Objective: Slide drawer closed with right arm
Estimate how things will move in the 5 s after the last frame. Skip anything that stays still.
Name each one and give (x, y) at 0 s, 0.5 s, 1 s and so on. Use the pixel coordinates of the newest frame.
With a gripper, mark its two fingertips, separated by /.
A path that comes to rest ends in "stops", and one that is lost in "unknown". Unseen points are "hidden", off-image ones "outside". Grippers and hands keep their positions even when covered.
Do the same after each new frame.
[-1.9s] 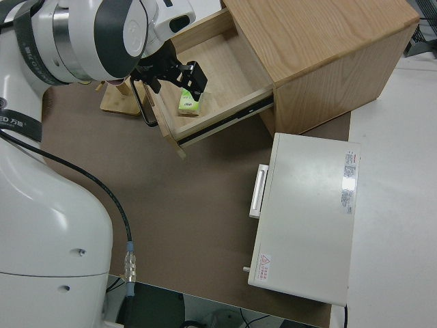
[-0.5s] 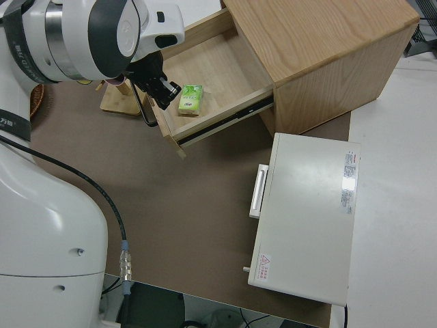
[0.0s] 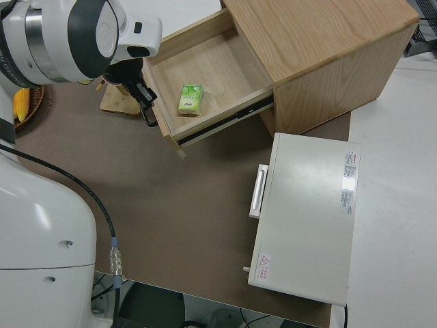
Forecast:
black robot gripper: (146, 110)/(141, 104) (135, 114)/(130, 108) (123, 118)/(119, 112) (114, 122)/(110, 116) (109, 127)/(105, 121) (107, 132)/(103, 126) (108, 136)/(104, 129) (117, 134)/(114, 128) (125, 132)/(122, 125) (133, 129)/(129, 123) (143, 126)/(139, 120)

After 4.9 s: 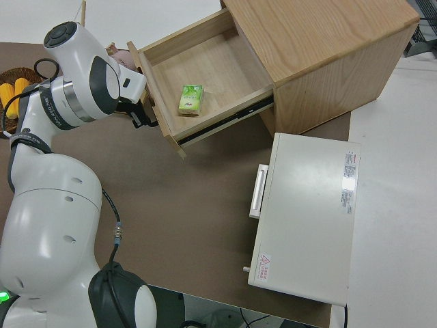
wooden drawer with black handle: (201, 83) (215, 76) (229, 70) (243, 63) (256, 57) (268, 52) (280, 46) (286, 43) (292, 41) stops
green tissue pack: (190, 100) (205, 93) (220, 85) (234, 79) hidden hidden hidden hidden hidden hidden hidden
black robot gripper: (139, 128)/(135, 122) (154, 120)/(150, 114) (168, 112)/(165, 106) (183, 104)/(180, 98) (197, 99)/(194, 93) (212, 93)/(208, 87) (225, 88)/(222, 82) (232, 86)/(229, 80) (238, 83)/(235, 77) (239, 82)/(236, 76) (234, 87)/(231, 81)

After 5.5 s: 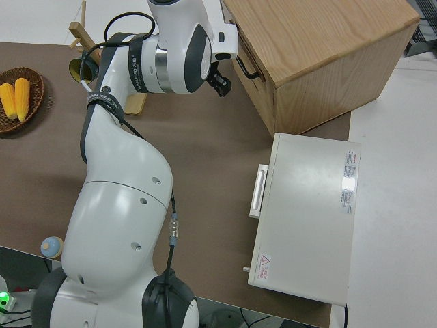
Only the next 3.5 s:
black robot gripper: (223, 96)/(219, 91) (219, 108)/(211, 100) (213, 119)/(195, 110) (208, 130)/(178, 120) (206, 135)/(170, 125) (207, 136)/(170, 127) (206, 135)/(168, 127) (203, 132)/(163, 123)

